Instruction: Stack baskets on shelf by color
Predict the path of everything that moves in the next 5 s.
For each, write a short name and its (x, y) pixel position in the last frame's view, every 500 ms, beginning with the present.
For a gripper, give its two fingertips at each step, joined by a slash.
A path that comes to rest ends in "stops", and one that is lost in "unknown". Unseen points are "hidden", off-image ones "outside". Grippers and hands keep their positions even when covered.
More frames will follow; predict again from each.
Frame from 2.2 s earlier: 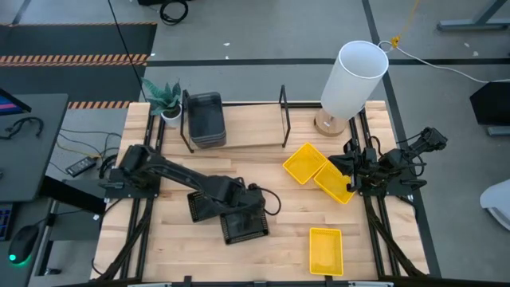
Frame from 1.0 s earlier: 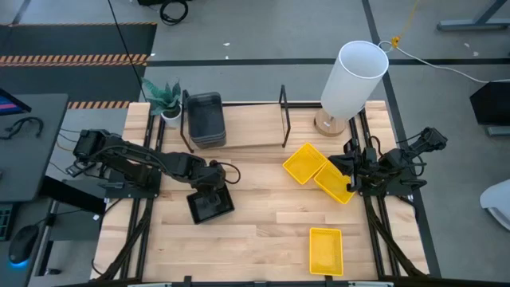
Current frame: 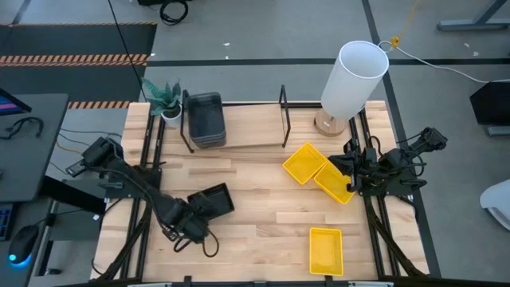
black plastic basket: (210, 203) (216, 199) (222, 194) (237, 177) (247, 152) (242, 128) (236, 123) (234, 127) stops
black plastic basket: (210, 204) (216, 199) (222, 195) (237, 177) (247, 153) (242, 129) (236, 124) (234, 128) stops
robot's left gripper: (197, 214)/(190, 222) (198, 215)/(194, 219) (215, 217)/(215, 217) (246, 198)/(246, 198) (258, 175)/(259, 175) (252, 141)/(252, 142) (243, 137)/(243, 138) (239, 144)/(239, 144) (236, 145)/(238, 150) stops

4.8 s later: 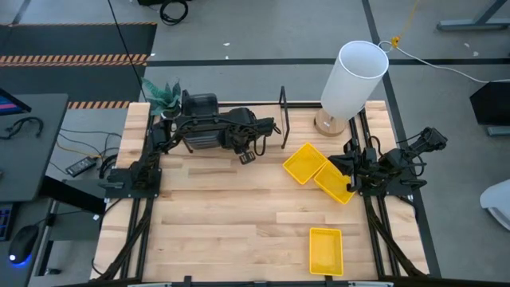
robot's left gripper: (236, 147)/(237, 150) (236, 147)/(237, 150) (234, 145)/(238, 150) (235, 142)/(240, 150) (248, 137)/(251, 145) (271, 163)/(271, 172) (277, 178)/(275, 184) (255, 188)/(254, 191) (237, 183)/(237, 185) (211, 175)/(211, 175) (195, 168)/(195, 168)
robot's right gripper: (329, 157)/(329, 156) (329, 157)/(329, 156) (329, 157)/(329, 156) (329, 157)/(329, 156) (329, 157)/(329, 156) (329, 157)/(329, 156) (329, 157)/(329, 156) (329, 157)/(329, 156) (330, 156)/(330, 155) (334, 156)/(334, 155) (318, 167)/(318, 166)

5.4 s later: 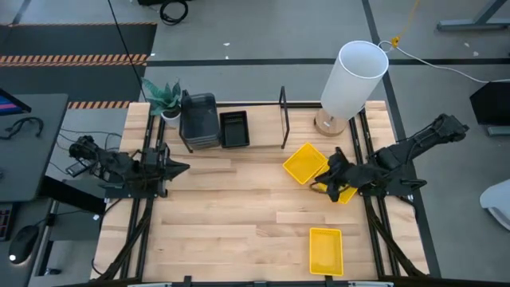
yellow plastic basket: (336, 182) (336, 182) (336, 182) (336, 182) (336, 182) (343, 179) (340, 199) (337, 218) (333, 238) (329, 242) (325, 246)
robot's left gripper: (189, 165)/(189, 165) (188, 178)/(188, 178) (191, 193)/(191, 193) stops
robot's right gripper: (315, 179)/(315, 179) (325, 191)/(325, 190) (345, 202)/(346, 198) (354, 201)/(353, 193) (354, 200)/(352, 192) (348, 199)/(348, 198) (345, 202)/(345, 201) (338, 226)/(338, 226) (343, 264)/(343, 263) (335, 275)/(335, 275) (328, 274)/(328, 274)

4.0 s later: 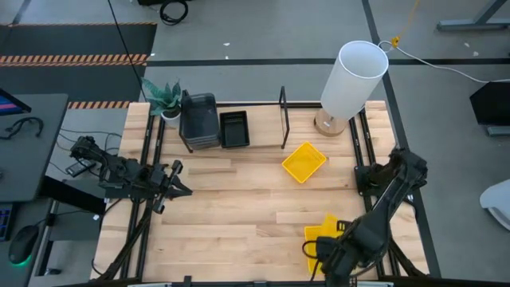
yellow plastic basket: (333, 238) (329, 242) (325, 246) (322, 249) (323, 249) (324, 248) (319, 242) (322, 236) stops
yellow plastic basket: (323, 250) (322, 250) (322, 250) (322, 249) (322, 249) (323, 249) (318, 244) (322, 237) stops
robot's right gripper: (343, 264)/(343, 263) (335, 275)/(335, 275) (328, 274)/(328, 274) (330, 274)/(330, 274) (332, 273)/(332, 273) (329, 273)/(329, 273) (324, 265)/(324, 264) (329, 258)/(329, 257) (328, 260)/(327, 254) (329, 262)/(328, 253) (309, 248)/(308, 241)

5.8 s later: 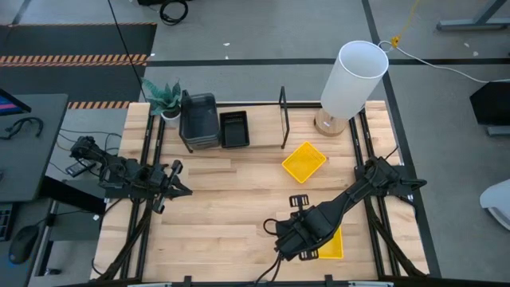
yellow plastic basket: (304, 162) (304, 162) (304, 161) (304, 161) (303, 161) (302, 160) (303, 160) (305, 165) (311, 187) (331, 230) (328, 235)
robot's left gripper: (192, 192)/(191, 193) (192, 192)/(191, 194) (191, 191)/(190, 193) (193, 160)/(193, 161) (195, 168)/(195, 169) stops
robot's right gripper: (298, 230)/(297, 224) (297, 210)/(297, 204) (293, 198)/(294, 193) (290, 181)/(292, 175) (288, 176)/(291, 168) (288, 177)/(291, 170) (291, 174)/(291, 174) (298, 179)/(298, 179) (306, 207)/(306, 207) (331, 253)/(331, 253) (331, 259)/(331, 258)

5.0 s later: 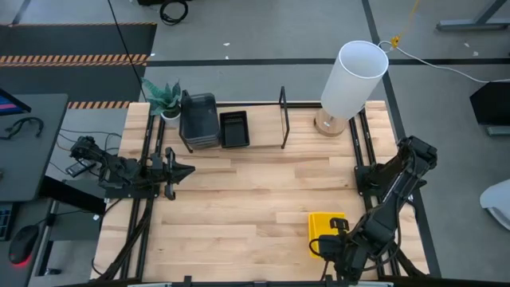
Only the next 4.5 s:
yellow plastic basket: (325, 235) (325, 234) (324, 221) (320, 220) (318, 220) (318, 220) (318, 218) (310, 217) (293, 208) (274, 181)
yellow plastic basket: (325, 236) (325, 234) (324, 222) (320, 221) (318, 220) (318, 220) (318, 218) (310, 217) (293, 208) (274, 181)
yellow plastic basket: (328, 235) (326, 234) (324, 221) (321, 220) (319, 219) (319, 219) (318, 217) (310, 216) (293, 207) (274, 180)
robot's right gripper: (331, 259)/(331, 258) (327, 254)/(327, 254) (323, 241)/(323, 240) (315, 243)/(315, 237) (314, 244)/(313, 232) (312, 244)/(311, 232) (312, 240)/(312, 234) (308, 237)/(308, 236) (286, 230)/(286, 229) (270, 204)/(270, 203)

